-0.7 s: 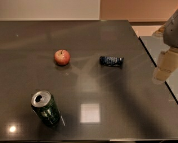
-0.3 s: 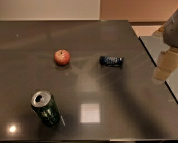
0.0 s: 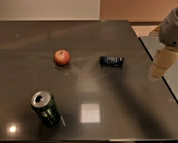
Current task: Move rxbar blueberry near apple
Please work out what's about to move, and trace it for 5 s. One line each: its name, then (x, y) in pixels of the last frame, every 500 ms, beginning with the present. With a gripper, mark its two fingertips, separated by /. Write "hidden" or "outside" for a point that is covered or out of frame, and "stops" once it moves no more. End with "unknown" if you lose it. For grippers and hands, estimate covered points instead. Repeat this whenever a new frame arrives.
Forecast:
dark blue snack bar: (112, 61) (112, 61) (112, 61) (112, 61) (112, 61) (112, 61) (112, 61) (111, 61) (111, 62) (111, 62) (106, 59)
robot gripper: (152, 79)/(150, 35) (144, 75)/(143, 36) (136, 72)/(136, 38) (129, 71)/(130, 40) (124, 71)/(125, 43) (120, 72)/(122, 46) (116, 71)/(118, 49) (116, 66)/(115, 57) (116, 65)/(115, 58) (115, 65)/(114, 58) (109, 61)/(109, 56)

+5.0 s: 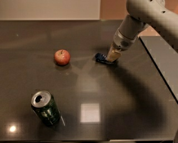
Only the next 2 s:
dark blue snack bar: (106, 59) (98, 58) (92, 58) (88, 59) (83, 59)
robot gripper: (109, 61)/(109, 56) (101, 58)/(101, 55) (95, 58)/(95, 55) (91, 58)/(91, 55) (86, 59)/(86, 56)

